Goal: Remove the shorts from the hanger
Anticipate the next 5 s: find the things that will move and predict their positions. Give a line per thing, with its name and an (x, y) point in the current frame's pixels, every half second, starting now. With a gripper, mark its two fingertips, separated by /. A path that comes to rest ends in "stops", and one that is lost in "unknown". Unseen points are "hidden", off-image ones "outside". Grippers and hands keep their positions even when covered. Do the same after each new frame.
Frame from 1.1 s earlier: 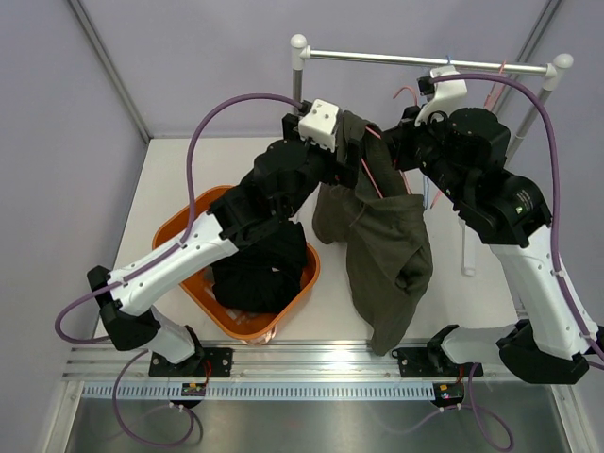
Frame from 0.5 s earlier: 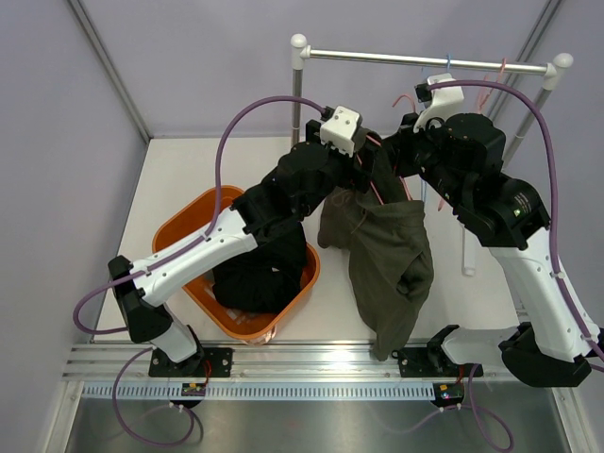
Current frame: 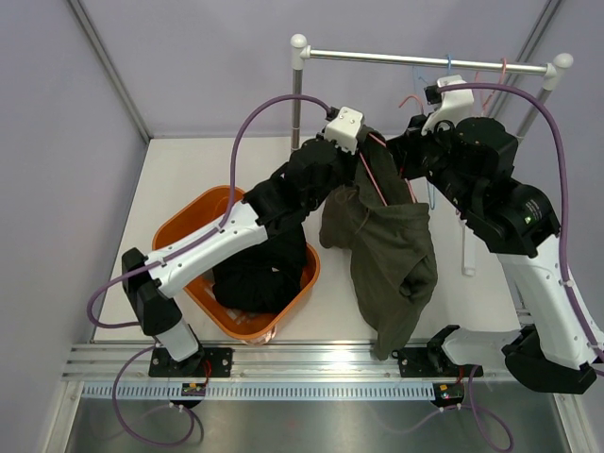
olive green shorts: (384, 235) (377, 225) (383, 241) (356, 266) (295, 249) (235, 223) (234, 236) (247, 252) (250, 259) stops
pink wire hanger: (394, 173) (386, 166) (388, 167) (377, 147) (380, 139) (386, 141) (388, 144) (387, 145) (386, 133) (381, 121) (374, 127)
blue wire hanger: (431, 126) (430, 126) (429, 121) (438, 122) (437, 122) (431, 121) (428, 120) (429, 120) (430, 121) (432, 119) (437, 115)
pink wire hanger: (476, 132) (477, 132) (478, 132) (486, 134) stops
robot's left gripper: (347, 148)/(356, 152) (325, 120)/(326, 120) (330, 140)/(331, 140) (359, 196)/(359, 197) (218, 66)/(220, 67) (145, 68)/(147, 68) (234, 154)/(235, 154) (229, 247)/(230, 246) (217, 215)/(248, 213) stops
robot's right gripper: (390, 141)/(390, 141) (390, 148)/(390, 148) (393, 149)/(393, 149) (375, 117)/(375, 117) (388, 96)/(388, 96) (397, 96)/(397, 96) (391, 106)/(391, 106) (383, 108)/(383, 108) (388, 97)/(388, 97) (374, 81)/(374, 81) (366, 94)/(366, 94)

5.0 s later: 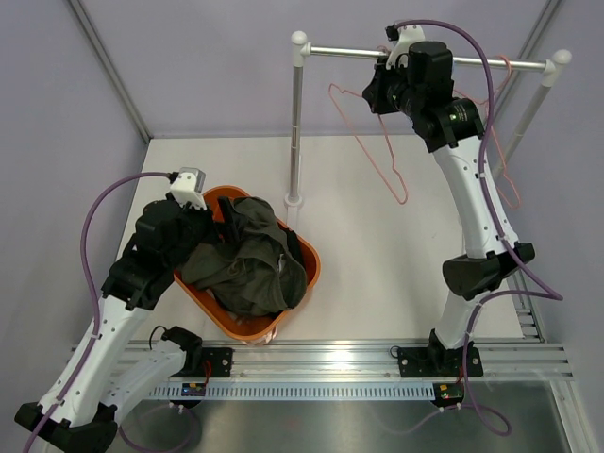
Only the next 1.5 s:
pink wire hanger: (490, 131) (485, 132) (478, 130) (473, 129)
robot's right gripper: (366, 94)/(366, 94) (367, 97)/(385, 95) (391, 125)/(429, 122) (387, 172)/(420, 170)

